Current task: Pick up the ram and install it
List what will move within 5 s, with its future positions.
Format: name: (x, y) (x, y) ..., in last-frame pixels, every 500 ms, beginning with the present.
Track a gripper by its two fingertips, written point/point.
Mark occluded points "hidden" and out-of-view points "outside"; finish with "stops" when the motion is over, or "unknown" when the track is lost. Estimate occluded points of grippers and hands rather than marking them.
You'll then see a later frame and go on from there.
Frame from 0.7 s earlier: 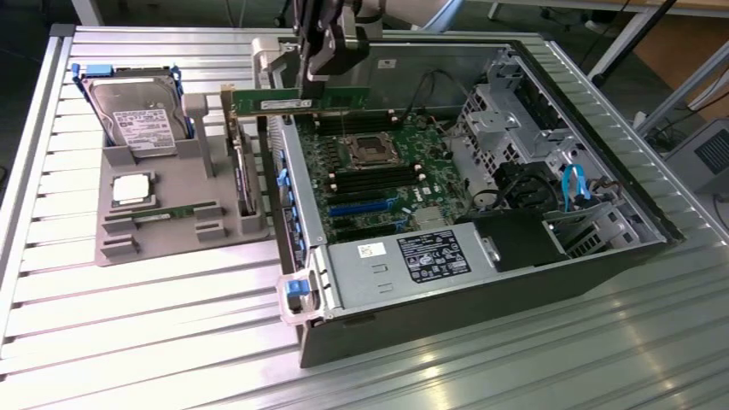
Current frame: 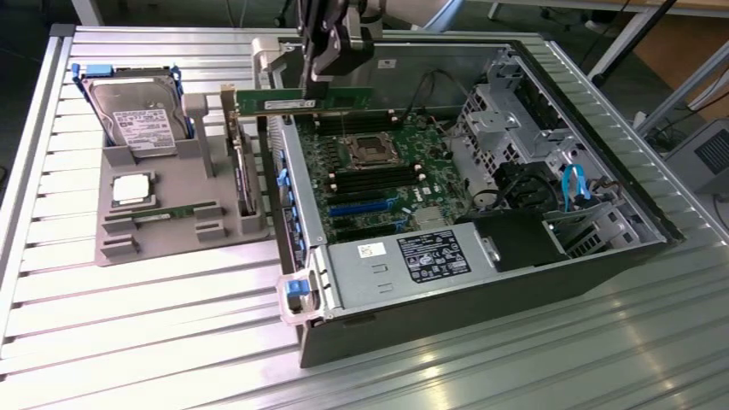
green RAM stick: (305, 101) (315, 101) (327, 101) (339, 101) (350, 100) (360, 100) (373, 99) (387, 97) (401, 96) (415, 94) (433, 93)
black robot gripper: (316, 98)/(314, 95) (325, 98)/(324, 95) (337, 98)/(336, 95) (349, 98)/(348, 95) (361, 98)/(360, 95) (373, 98)/(372, 95) (387, 97)/(386, 93) (400, 96)/(399, 92) (414, 94)/(413, 91) (427, 93)/(426, 89) (445, 91)/(444, 88)

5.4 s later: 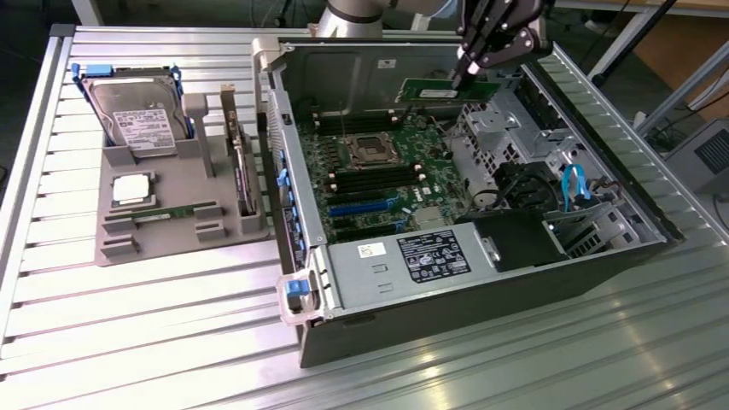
green RAM stick: (449, 92) (454, 92) (461, 92) (469, 93) (476, 95) (478, 95) (478, 95) (475, 97) (469, 100) stops
black robot gripper: (461, 90)/(460, 87) (467, 90)/(466, 87) (474, 90)/(472, 87) (482, 91)/(480, 88) (489, 92)/(487, 89) (490, 92)/(487, 89) (490, 92)/(487, 89) (486, 94)/(484, 91) (480, 97)/(477, 93) (478, 99)/(476, 96) (476, 102)/(474, 98)

